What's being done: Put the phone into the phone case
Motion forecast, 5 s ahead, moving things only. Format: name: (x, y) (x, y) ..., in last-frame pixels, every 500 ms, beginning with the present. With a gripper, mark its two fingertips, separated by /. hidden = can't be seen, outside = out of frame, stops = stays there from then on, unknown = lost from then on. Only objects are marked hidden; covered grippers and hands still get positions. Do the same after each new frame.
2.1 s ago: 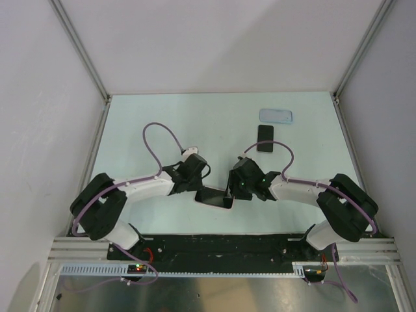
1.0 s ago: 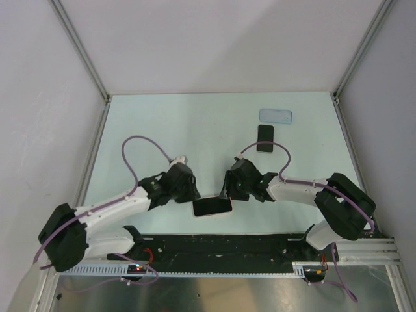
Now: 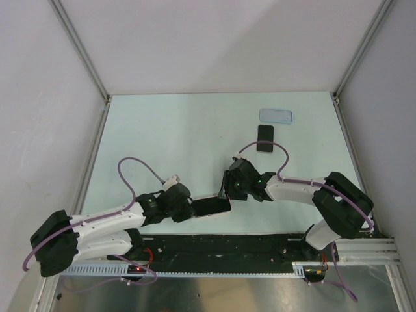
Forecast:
robot's left gripper: (193, 215)/(195, 214) (194, 215)/(194, 215) (194, 216)/(194, 216) (194, 217)/(194, 217) (193, 215)/(195, 214) (187, 199)/(190, 199) (189, 201)/(192, 200) (191, 204)/(193, 203) (191, 205)/(192, 205) (192, 204)/(193, 204) (188, 211)/(193, 210)

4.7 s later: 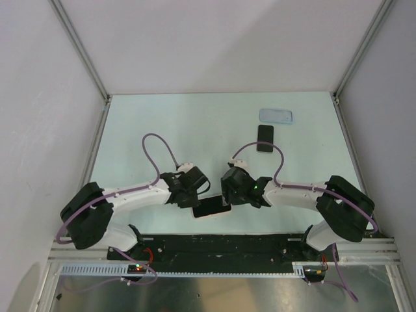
robot's left gripper: (191, 205)/(195, 204) (188, 213)/(192, 212) (189, 216)/(192, 216) (191, 215)/(194, 215) (193, 215)/(195, 215) (193, 217)/(195, 216) (193, 218)/(195, 218) (193, 213)/(194, 213) (199, 190)/(200, 190) (186, 183)/(192, 181) (193, 222)/(195, 221)
robot's right gripper: (223, 200)/(235, 199) (223, 200)/(235, 199) (223, 200)/(235, 199) (223, 200)/(235, 199) (223, 200)/(235, 199) (222, 200)/(235, 199) (223, 200)/(235, 199) (226, 203)/(238, 202) (223, 208)/(232, 207) (227, 193)/(241, 192) (220, 181)/(229, 180)

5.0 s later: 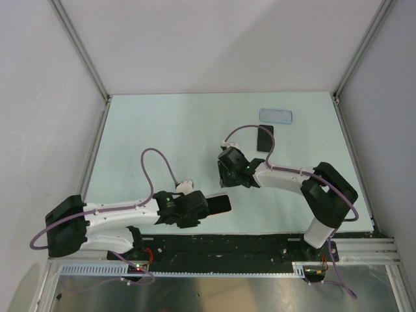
robot's left gripper: (195, 223)/(196, 223) (198, 218)/(199, 218) (198, 193)/(199, 192) (194, 190)/(197, 190) (198, 191)/(202, 190) (201, 190)/(203, 189) (202, 190)/(202, 190) (201, 190)/(201, 190) (199, 186)/(199, 186) (187, 177)/(194, 175) (187, 176)/(194, 173)
robot's right gripper: (221, 183)/(229, 182) (220, 192)/(227, 190) (226, 200)/(234, 198) (225, 190)/(236, 189) (216, 188)/(227, 187) (217, 189)/(224, 188) (216, 189)/(222, 188) (216, 188)/(220, 188) (218, 186)/(220, 186) (211, 193)/(230, 190) (207, 208)/(228, 203)

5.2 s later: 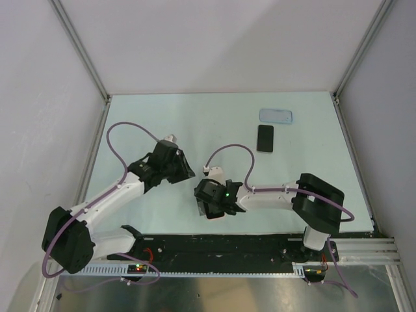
phone in pink case: (213, 201) (213, 201) (206, 186) (200, 172) (194, 160) stops
robot's left gripper: (187, 177)/(194, 174) (186, 176)/(192, 173) (171, 170)/(178, 167) (169, 171)/(175, 168) (168, 171)/(175, 168) (168, 171)/(175, 168) (168, 171)/(175, 168) (169, 172)/(176, 169) stops
robot's right gripper: (203, 208)/(224, 203) (204, 208)/(224, 203) (208, 193)/(225, 190) (192, 168)/(209, 166) (185, 165)/(205, 163) (211, 141)/(230, 144) (286, 116)/(298, 125) (293, 111)/(301, 118) (291, 116)/(296, 120) (292, 121)/(295, 124) (293, 124)/(293, 124)

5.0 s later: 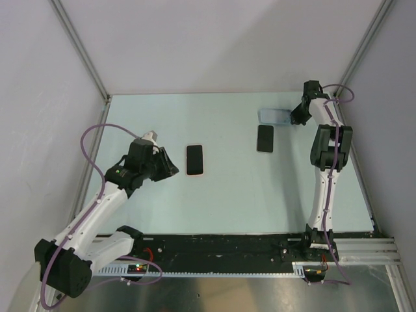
translucent blue phone case: (276, 116) (266, 133) (256, 150) (246, 166) (239, 179) (235, 177) (231, 177) (230, 180) (232, 177) stops
robot's left gripper: (171, 172)/(177, 170) (171, 172)/(177, 170) (172, 171)/(178, 168) (184, 178)/(190, 174) (193, 180)/(200, 178) (205, 178)/(212, 176) (208, 180)/(214, 179) (212, 182)/(217, 181) (219, 190)/(224, 190) (226, 193)/(231, 193) (230, 184)/(236, 184)
robot's right gripper: (292, 124)/(292, 124) (290, 119)/(290, 119) (291, 126)/(291, 126) (264, 173)/(264, 173) (260, 181)/(260, 181) (254, 163)/(254, 163) (247, 168)/(247, 168) (242, 162)/(246, 160) (253, 148)/(272, 148) (259, 140)/(279, 143) (258, 140)/(277, 143)

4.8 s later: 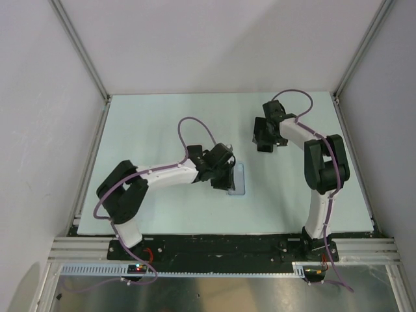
black phone: (265, 138) (265, 138) (265, 138) (264, 140) (260, 148) (255, 159) (247, 169) (242, 173) (241, 175) (241, 178) (242, 180)
robot's left gripper: (229, 189)/(235, 189) (223, 178)/(231, 178) (213, 173)/(223, 172) (212, 172)/(221, 170) (207, 181)/(216, 180) (210, 186)/(217, 185) (220, 186)/(225, 185) (225, 188)/(229, 187) stops
robot's right gripper: (258, 142)/(277, 145) (258, 141)/(278, 143) (258, 143)/(277, 145) (261, 145)/(270, 146) (253, 153)/(266, 156) (248, 166)/(260, 169) (239, 175)/(252, 178) (235, 179)/(249, 181) (234, 184)/(248, 184) (234, 184)/(249, 184) (234, 186)/(253, 185)

